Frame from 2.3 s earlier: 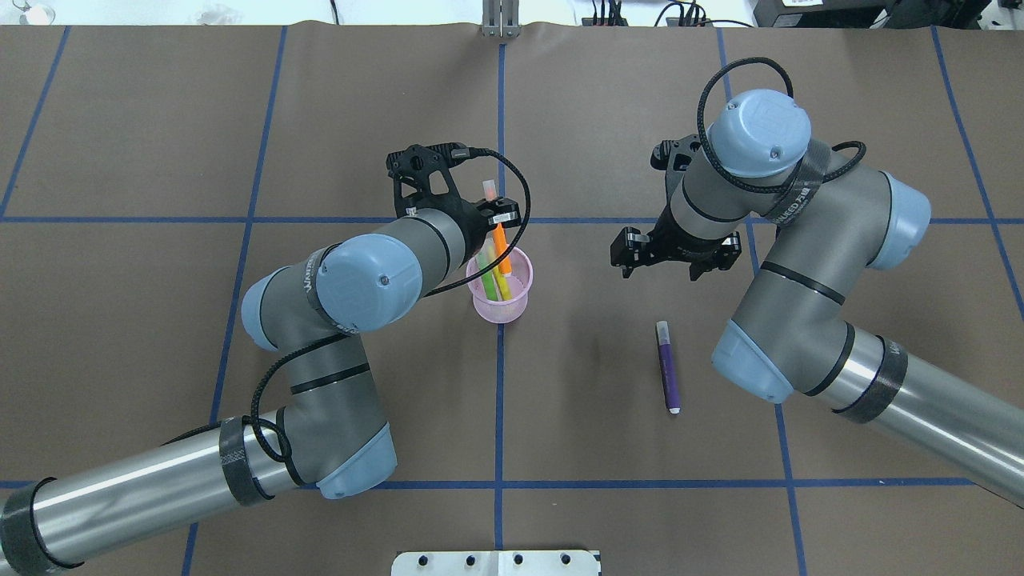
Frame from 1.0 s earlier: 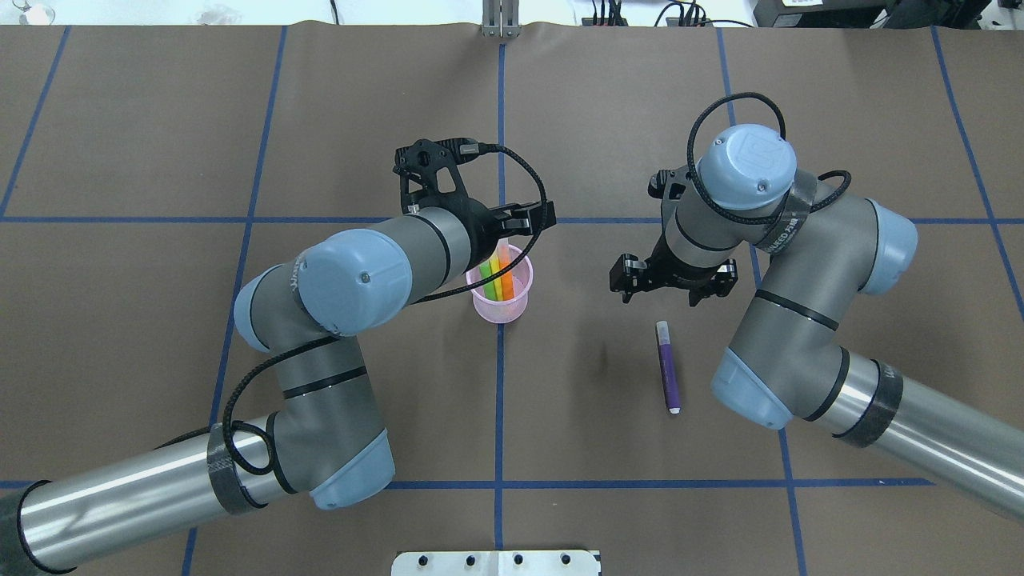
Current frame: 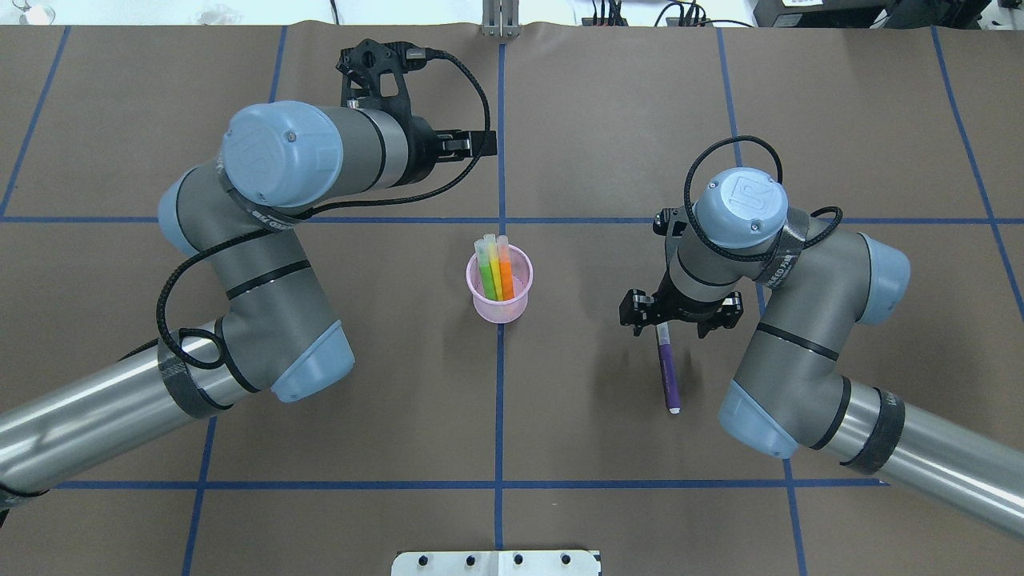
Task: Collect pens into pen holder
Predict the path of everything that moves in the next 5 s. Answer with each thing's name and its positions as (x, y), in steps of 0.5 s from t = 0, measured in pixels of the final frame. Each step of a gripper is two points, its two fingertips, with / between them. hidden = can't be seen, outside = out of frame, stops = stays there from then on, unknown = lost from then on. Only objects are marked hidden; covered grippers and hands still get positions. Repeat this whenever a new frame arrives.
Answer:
purple highlighter pen: (667, 368) (667, 368) (667, 368) (667, 368) (667, 368) (669, 363) (665, 334) (634, 254) (588, 195) hidden hidden
robot's left gripper: (426, 147)/(487, 144) (369, 115)/(428, 117) (342, 108)/(401, 111) (339, 108)/(398, 111) (340, 109)/(397, 111) (342, 109)/(396, 112) (336, 107)/(389, 110) (263, 101)/(315, 106) (146, 107)/(199, 114) (101, 112)/(155, 121) (93, 120)/(146, 129)
robot's right gripper: (635, 333)/(695, 334) (639, 345)/(690, 346) (647, 353)/(688, 353) (648, 357)/(685, 357) (652, 358)/(678, 358) (658, 354)/(669, 354) (654, 323)/(665, 323) (626, 242)/(638, 243) (580, 165)/(593, 165) (525, 170)/(538, 170) (495, 210)/(508, 208)

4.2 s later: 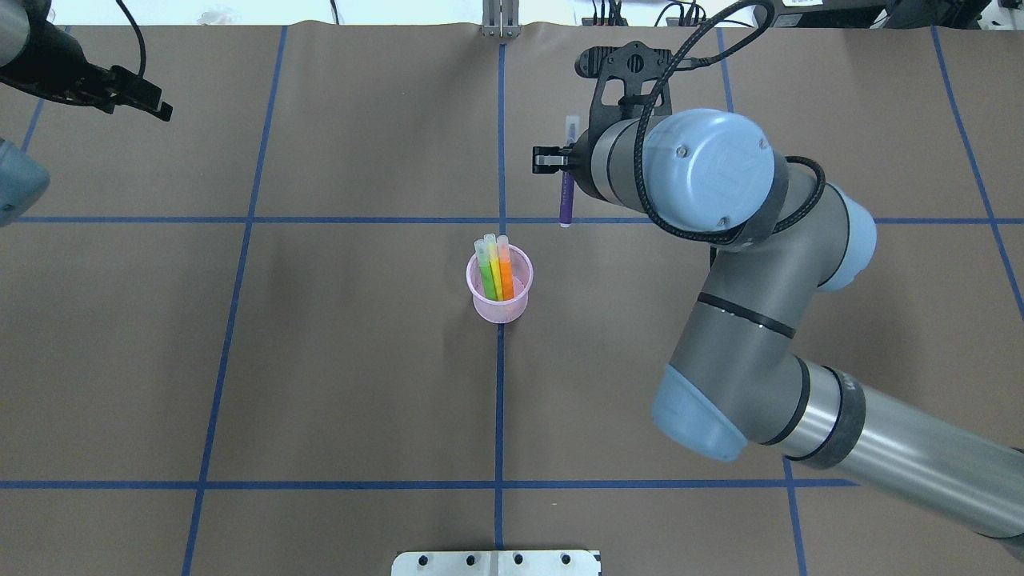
purple highlighter pen: (568, 171) hidden hidden hidden hidden hidden hidden hidden hidden (499, 282) (499, 282)
robot's left gripper: (116, 108)/(169, 116) (96, 118)/(149, 126) (93, 122)/(146, 130) (93, 123)/(146, 132) (93, 126)/(146, 134) (93, 126)/(146, 134) (94, 126)/(147, 134) (94, 123)/(147, 132) (56, 104)/(112, 113) outside/(24, 105) outside
robot's right gripper: (559, 159)/(571, 159) (503, 191)/(517, 190) (497, 216)/(510, 214) (498, 221)/(511, 219) (499, 224)/(511, 222) (497, 233)/(509, 232) (487, 241)/(509, 238) (458, 243)/(522, 234) (487, 205)/(557, 198) (655, 163)/(721, 148) (865, 152)/(927, 131)

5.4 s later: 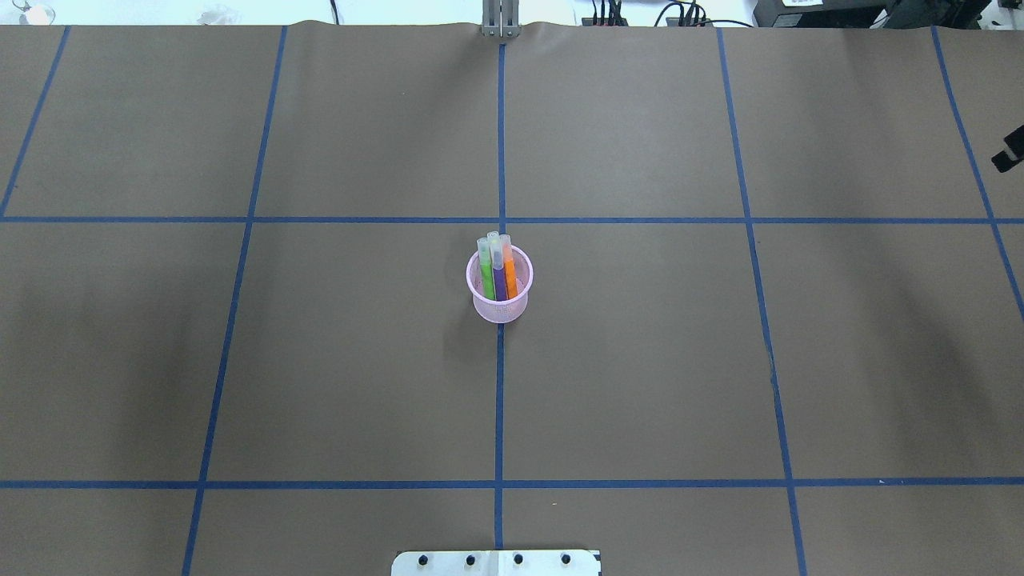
robot's right gripper: (998, 169)/outside outside outside outside outside outside outside outside outside stops

